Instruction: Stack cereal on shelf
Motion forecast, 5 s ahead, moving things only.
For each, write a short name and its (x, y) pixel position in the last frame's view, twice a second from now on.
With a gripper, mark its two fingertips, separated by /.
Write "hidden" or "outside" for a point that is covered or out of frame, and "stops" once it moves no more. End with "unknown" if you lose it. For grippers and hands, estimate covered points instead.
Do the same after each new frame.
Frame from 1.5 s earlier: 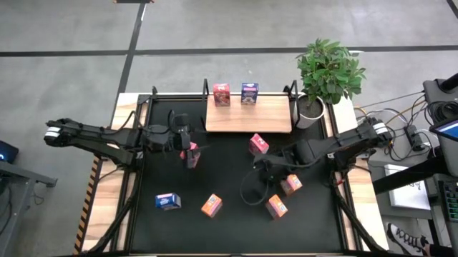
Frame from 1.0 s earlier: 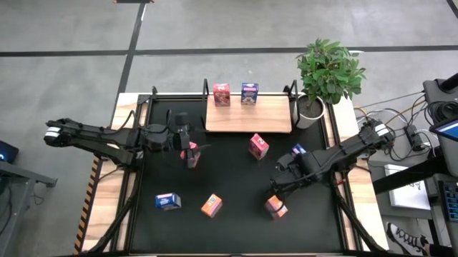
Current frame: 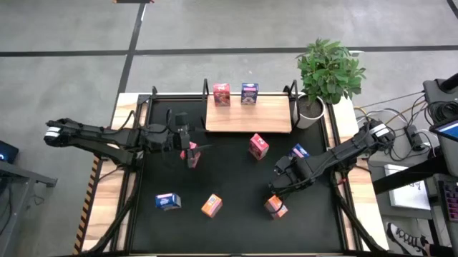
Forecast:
orange cereal box: hidden hidden hidden (260, 158) (248, 124) hidden (250, 104) (253, 109) (256, 111) (263, 113) (263, 113)
right gripper: (284, 178)/(295, 188) (275, 170)/(286, 181) (266, 162)/(276, 173) (257, 154)/(267, 165) (244, 120)/(254, 128) (245, 106)/(258, 112) (244, 102)/(258, 106) (246, 104)/(261, 108) (249, 106)/(264, 109) (255, 108)/(270, 111) (254, 109)/(271, 112)

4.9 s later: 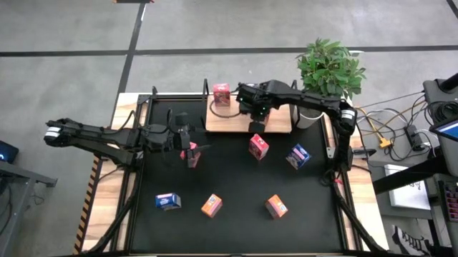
right gripper: (254, 109)/(270, 113) (254, 106)/(271, 110) (254, 103)/(272, 107) (254, 100)/(273, 104) (255, 104)/(273, 108) (256, 107)/(273, 111) (256, 109)/(273, 114) (254, 110)/(268, 115) (258, 109)/(273, 114) stops

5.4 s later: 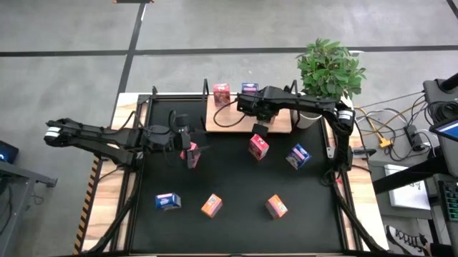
orange cereal box: (267, 114) (267, 114) hidden hidden hidden hidden (268, 110) hidden hidden hidden (271, 101)
right gripper: (260, 111)/(276, 114) (260, 110)/(276, 114) (260, 111)/(276, 114) (260, 111)/(276, 114) (260, 110)/(276, 113) (261, 107)/(277, 110) (261, 107)/(276, 111) (261, 105)/(276, 109) (262, 104)/(277, 107) (263, 101)/(278, 105) (265, 99)/(280, 103)

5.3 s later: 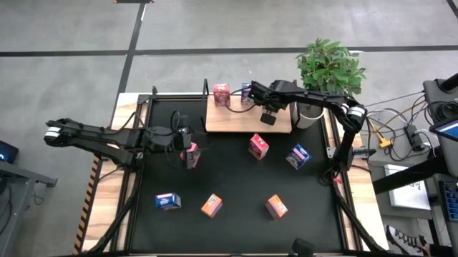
left gripper: (210, 148)/(210, 148) (210, 148)/(210, 148) (209, 149)/(209, 149) (209, 149)/(209, 149) (208, 149)/(208, 149) (208, 149)/(208, 149) (207, 149)/(207, 150) (205, 148)/(204, 151) (196, 151)/(189, 165) stops
right gripper: (266, 99)/(281, 102) (266, 99)/(281, 102) (266, 97)/(281, 101) (266, 96)/(282, 100) (266, 96)/(284, 101) (266, 96)/(285, 100) (263, 107)/(276, 112) (258, 125)/(261, 132) (263, 136)/(265, 138) (270, 136)/(271, 138) (270, 136)/(271, 138)

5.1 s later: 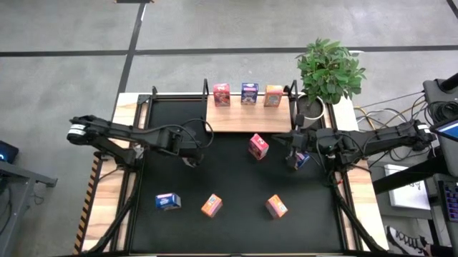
red cereal box: (190, 155) hidden hidden hidden (215, 124) (221, 114) (224, 108) (223, 106) (223, 108) stops
left gripper: (197, 152)/(186, 163) (195, 152)/(187, 161) (202, 141)/(196, 150) (208, 129)/(205, 140) (214, 118)/(214, 129) (218, 108)/(220, 119) (219, 103)/(225, 112) (216, 104)/(230, 108) (216, 106)/(230, 110) stops

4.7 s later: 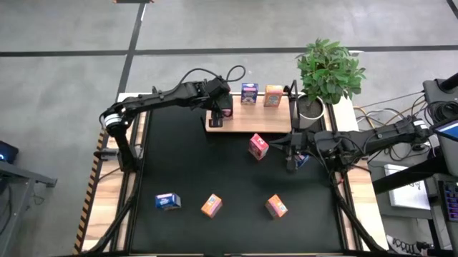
blue cereal box: (298, 156) (298, 156) (298, 156) (298, 156) (298, 156) (298, 156) (297, 156) (297, 156) (297, 155) (296, 156) (289, 153)
left gripper: (217, 107)/(231, 109) (218, 110)/(232, 112) (218, 111)/(233, 111) (216, 109)/(232, 109) (213, 110)/(232, 108) (212, 114)/(231, 111) (214, 122)/(226, 122) (221, 139)/(217, 143) (218, 137)/(217, 138) stops
right gripper: (268, 142)/(268, 143) (265, 145)/(266, 146) (263, 149)/(263, 151) (261, 150)/(262, 151) (261, 150)/(262, 151) (263, 151)/(263, 153) (272, 151)/(275, 156) (293, 148)/(303, 163) (292, 149)/(303, 162) (291, 151)/(301, 161) (285, 148)/(295, 159)

